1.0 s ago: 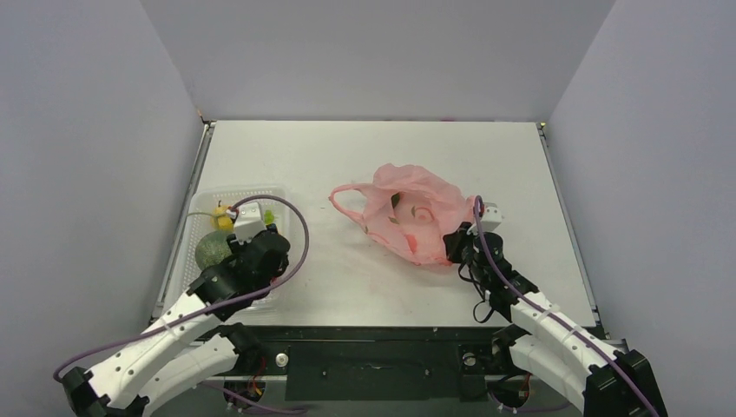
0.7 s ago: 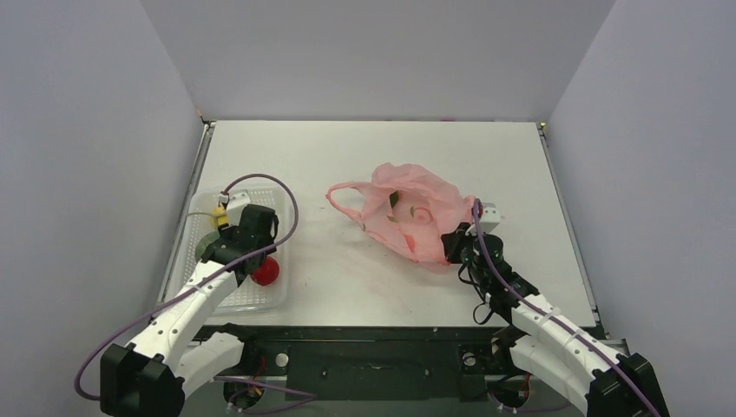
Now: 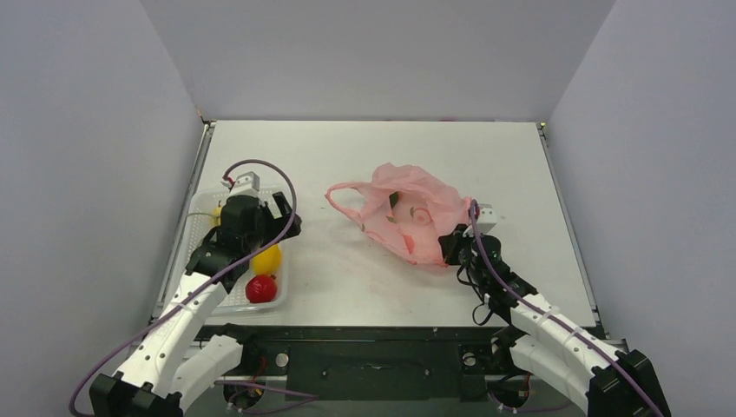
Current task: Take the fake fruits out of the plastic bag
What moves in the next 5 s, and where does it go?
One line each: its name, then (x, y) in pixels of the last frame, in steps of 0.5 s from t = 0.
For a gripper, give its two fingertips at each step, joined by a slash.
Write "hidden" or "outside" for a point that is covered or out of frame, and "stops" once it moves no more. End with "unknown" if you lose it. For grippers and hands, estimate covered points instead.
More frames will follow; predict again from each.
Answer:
pink plastic bag: (412, 214) (406, 215) (400, 219) (403, 220) (406, 218) (408, 214) (402, 214) (387, 223) (388, 219) (399, 218) (410, 215)
robot's left gripper: (269, 228)/(300, 218) (358, 232)/(385, 236) (401, 229)/(420, 234) (395, 211)/(410, 218) (379, 195)/(403, 211) (371, 177)/(395, 192) (361, 184)/(388, 198) (337, 201)/(368, 208) (352, 200)/(378, 205) (385, 200)/(403, 204) (399, 206)/(412, 209)
robot's right gripper: (439, 238)/(441, 238) (426, 242)/(428, 242) (421, 244)/(423, 244) (426, 247)/(427, 247) (429, 248)/(430, 247) (430, 245)/(432, 245) (431, 244)/(433, 244) (418, 250)/(422, 249) (416, 249)/(423, 248) (433, 245)/(434, 245) (451, 237)/(452, 237)

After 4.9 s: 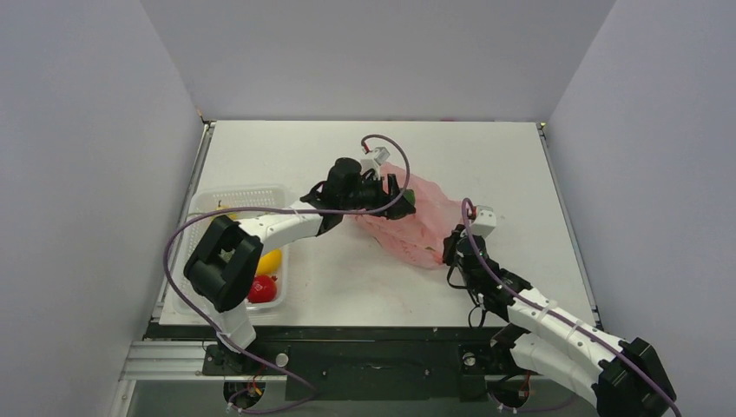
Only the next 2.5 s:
pink plastic bag: (407, 218) (425, 205) (455, 193) (468, 193) stops
dark green lime: (405, 200) (357, 175) hidden hidden (253, 240) (253, 240)
robot's left gripper: (401, 206)/(414, 209) (329, 181)/(350, 186) (238, 238)/(263, 232) (235, 241)/(271, 229) (229, 204)/(267, 193) (197, 192)/(235, 188)
robot's right gripper: (445, 239)/(447, 240) (470, 236)/(472, 236) (496, 225)/(498, 226) (496, 220)/(512, 229) (505, 210)/(531, 223) (550, 215)/(583, 228)

